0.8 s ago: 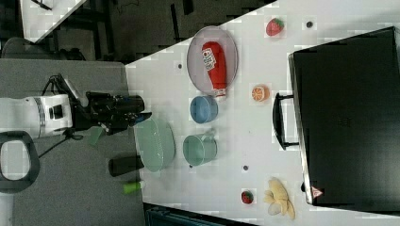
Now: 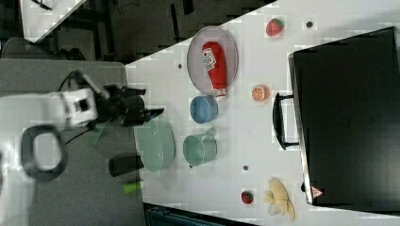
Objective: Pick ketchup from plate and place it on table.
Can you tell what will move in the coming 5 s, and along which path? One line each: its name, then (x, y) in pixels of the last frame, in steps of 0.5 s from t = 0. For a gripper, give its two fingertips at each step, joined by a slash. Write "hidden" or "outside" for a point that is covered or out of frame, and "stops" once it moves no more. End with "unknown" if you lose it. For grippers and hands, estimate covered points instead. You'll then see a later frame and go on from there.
red ketchup bottle: (215, 67) (215, 67) (215, 67) (215, 65) (216, 63) (216, 62) (203, 65) (180, 71) (173, 82) (204, 105) (234, 127)
black robot gripper: (164, 110)/(146, 91) (193, 96)/(175, 87) (216, 84)/(199, 82) (224, 74)/(206, 74) (227, 68)/(211, 69) (227, 64)/(214, 66) (215, 66)/(202, 68) (193, 73)/(180, 74) (187, 85)/(174, 85) (216, 109)/(202, 107) (245, 134)/(231, 130)

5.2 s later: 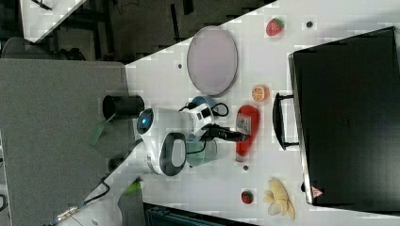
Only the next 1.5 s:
black robot gripper: (249, 137)/(230, 131) (223, 136)/(205, 122) (196, 134)/(179, 114) (158, 126)/(137, 108)

